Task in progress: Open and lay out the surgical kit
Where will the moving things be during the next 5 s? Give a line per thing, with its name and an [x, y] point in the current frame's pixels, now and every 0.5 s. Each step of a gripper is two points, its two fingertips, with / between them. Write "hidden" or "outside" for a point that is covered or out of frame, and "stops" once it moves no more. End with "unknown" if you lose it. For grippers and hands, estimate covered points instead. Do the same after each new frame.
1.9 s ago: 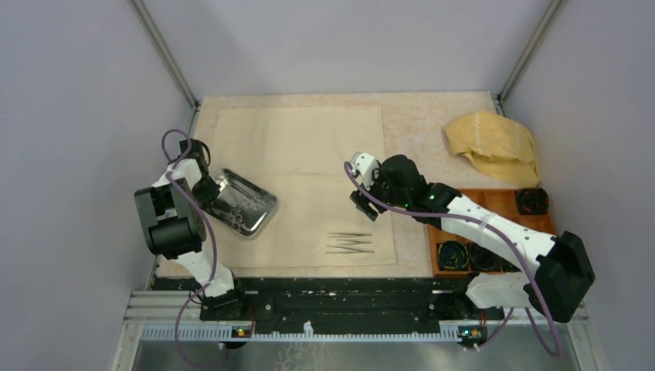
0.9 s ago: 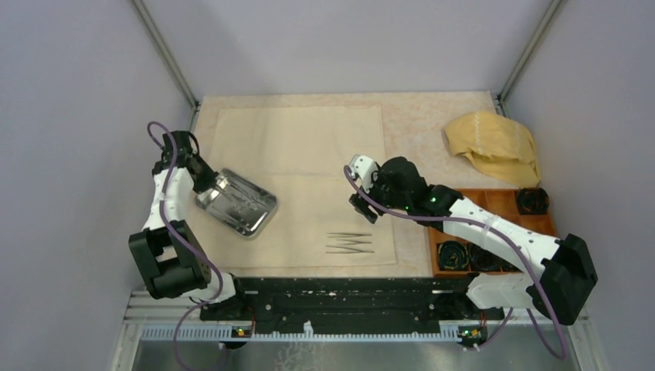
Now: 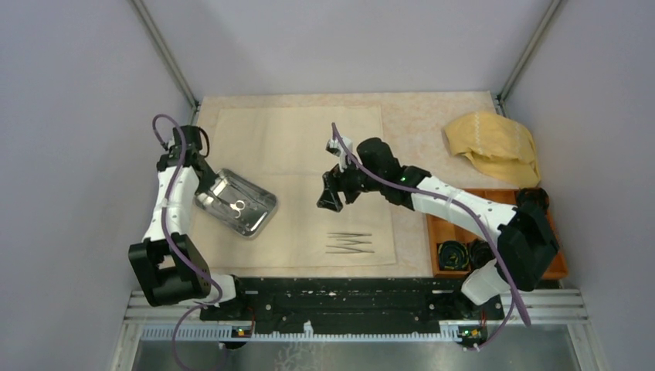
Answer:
steel tweezers: [222, 199] [229, 195] [230, 195] [228, 197] [221, 194] [215, 189] [281, 155] [320, 149] [328, 153] [329, 154] [345, 183]
robot's left gripper: [207, 188]/[207, 188] [223, 179]/[223, 179] [230, 183]/[230, 183] [228, 189]/[228, 189] [201, 183]/[201, 183] [206, 175]/[206, 175] [276, 136]/[276, 136] [317, 132]/[317, 132] [324, 136]/[324, 136] [324, 137]/[324, 137] [283, 119]/[296, 119]
robot's right gripper: [318, 203]/[331, 189] [283, 188]/[293, 183] [262, 196]/[267, 194] [259, 195]/[260, 195] [267, 200]/[267, 200] [251, 188]/[256, 187] [312, 176]/[321, 174] [340, 153]/[340, 146] [326, 158]/[325, 155] [325, 154]/[325, 154] [342, 172]/[342, 171]

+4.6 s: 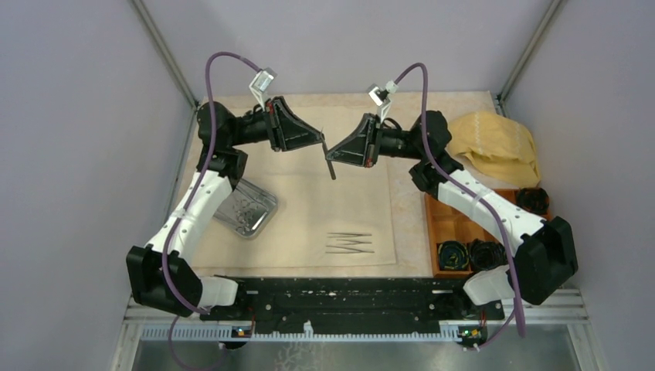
steel tweezers: [329, 155] [351, 194] [353, 223] stops
robot's left gripper: [323, 135]/[323, 137] [261, 123]/[278, 119] [260, 136]/[280, 129] [260, 136]/[280, 130] [261, 138]/[281, 131] [262, 140]/[282, 133] [262, 141]/[282, 134] [249, 160]/[271, 148] [233, 203]/[245, 197] [233, 196]/[242, 192] [235, 198]/[239, 196]
robot's right gripper: [325, 155]/[325, 154] [352, 191]/[352, 191] [352, 229]/[352, 229] [352, 226]/[352, 226] [351, 229]/[351, 229] [351, 230]/[351, 229] [351, 233]/[351, 227] [353, 217]/[356, 204] [354, 210]/[366, 192] [360, 213]/[373, 195] [361, 213]/[373, 195]

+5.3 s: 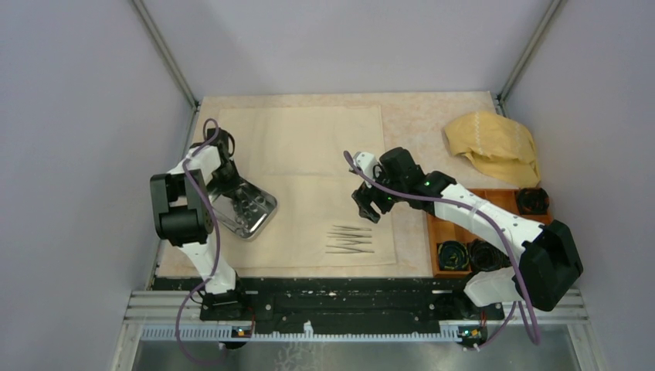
pointed surgical scissors: [244, 196] [249, 180] [294, 157] [332, 150] [341, 153] [342, 162] [347, 196] [349, 213] stops
robot's left gripper: [235, 198]/[237, 197] [232, 181]/[233, 181] [294, 133]/[295, 133] [332, 137]/[332, 137] [342, 140]/[342, 140] [328, 131]/[339, 133] [261, 139]/[286, 132] [255, 143]/[281, 135] stops
robot's right gripper: [361, 213]/[373, 195] [354, 211]/[368, 195] [343, 159]/[349, 160] [341, 149]/[337, 149] [337, 154]/[336, 154] [338, 161]/[338, 161] [350, 210]/[350, 209] [352, 217]/[352, 216] stops

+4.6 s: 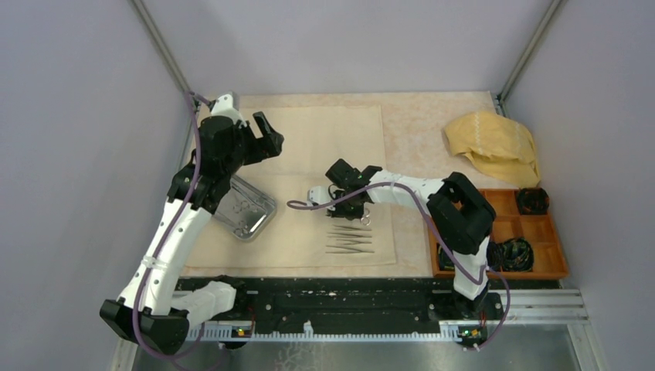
robot's left gripper: [254, 144]/[281, 137] [252, 144]/[280, 137] [230, 180]/[255, 166] [225, 221]/[243, 205] [230, 224]/[246, 205] [241, 206]/[249, 195] [231, 211]/[240, 196] [229, 219]/[237, 202] [230, 212]/[238, 198] [220, 202]/[232, 187] [218, 209]/[225, 198]
robot's right gripper: [350, 217]/[350, 215] [349, 219]/[349, 212] [353, 185]/[360, 173] [357, 198]/[364, 186] stops

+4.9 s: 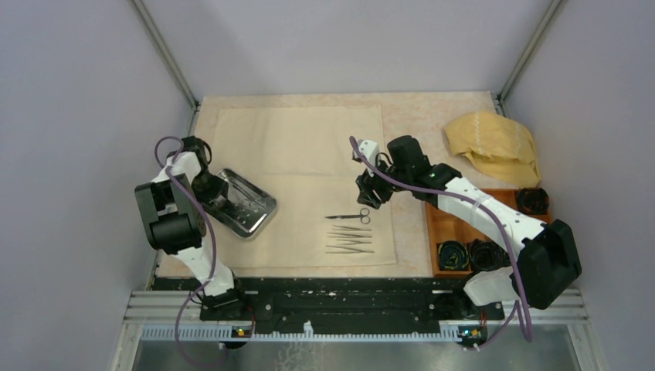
slim surgical scissors: [230, 209] [230, 209] [230, 208] [233, 198] [255, 185] [291, 174] [318, 167] [328, 168] [330, 168] [344, 169] [349, 199]
robot's left gripper: [218, 209]/[225, 198] [221, 208]/[224, 202] [222, 206]/[223, 205] [217, 186]/[217, 185] [234, 176]/[234, 175] [284, 162]/[284, 162] [312, 155]/[313, 155] [324, 156]/[324, 156] [326, 154]/[326, 154] [294, 151]/[308, 144] [288, 154]/[303, 146]
robot's right gripper: [358, 200]/[366, 187] [359, 201]/[367, 188] [359, 198]/[367, 186] [354, 192]/[363, 181] [339, 188]/[350, 179] [309, 179]/[317, 181] [325, 162]/[323, 167] [327, 167]/[324, 171] [327, 171]/[326, 172] [342, 172]/[343, 172] [353, 203]/[353, 202]

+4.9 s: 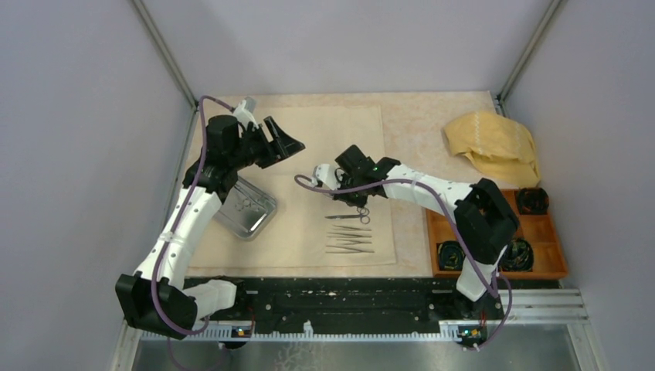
robot's left gripper: [289, 153]/[304, 145] [289, 151]/[304, 144] [287, 148]/[303, 141] [288, 147]/[303, 140] [287, 147]/[303, 139] [269, 164]/[286, 153] [226, 211]/[239, 201] [225, 194]/[236, 188] [225, 200]/[242, 190] [222, 205]/[234, 199] [223, 201]/[234, 196]
robot's right gripper: [350, 202]/[350, 201] [354, 199]/[354, 198] [354, 199]/[354, 198] [353, 200]/[353, 198] [350, 201]/[350, 196] [358, 177]/[364, 164] [371, 194]/[384, 180] stops

